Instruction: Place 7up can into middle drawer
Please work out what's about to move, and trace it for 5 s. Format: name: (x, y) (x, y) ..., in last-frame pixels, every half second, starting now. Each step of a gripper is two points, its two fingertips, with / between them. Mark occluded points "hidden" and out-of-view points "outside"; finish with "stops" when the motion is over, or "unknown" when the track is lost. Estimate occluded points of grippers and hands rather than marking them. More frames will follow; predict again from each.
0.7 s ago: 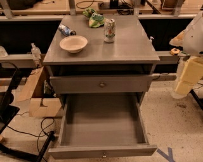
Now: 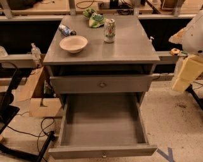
silver and green 7up can: (110, 31) (110, 31) (110, 31) (110, 31) (110, 31) (110, 31) (110, 31) (110, 31) (108, 31) (107, 30) (106, 28)
robot gripper: (173, 93)/(170, 40) (154, 68)/(159, 22) (134, 42)/(148, 4) (114, 29)/(131, 4) (109, 25)/(128, 5) (106, 28)/(126, 10) (103, 32)/(122, 15) (98, 34)/(118, 18) (97, 33)/(110, 22) (96, 31)/(103, 24) (96, 29)/(102, 22)

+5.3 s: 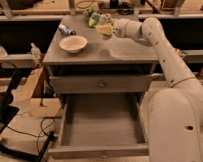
silver and green 7up can: (106, 27) (111, 28) (118, 34) (118, 58) (119, 67) (109, 76) (97, 88) (92, 97) (90, 106) (89, 111) (88, 112)
robot gripper: (96, 28)/(101, 21) (101, 29)/(105, 21) (108, 37)/(113, 27) (108, 61)/(112, 51) (108, 70)/(113, 59) (100, 80)/(104, 70) (89, 94)/(92, 84) (85, 103)/(88, 93) (84, 111)/(87, 102) (83, 116)/(86, 107) (82, 118)/(85, 108)

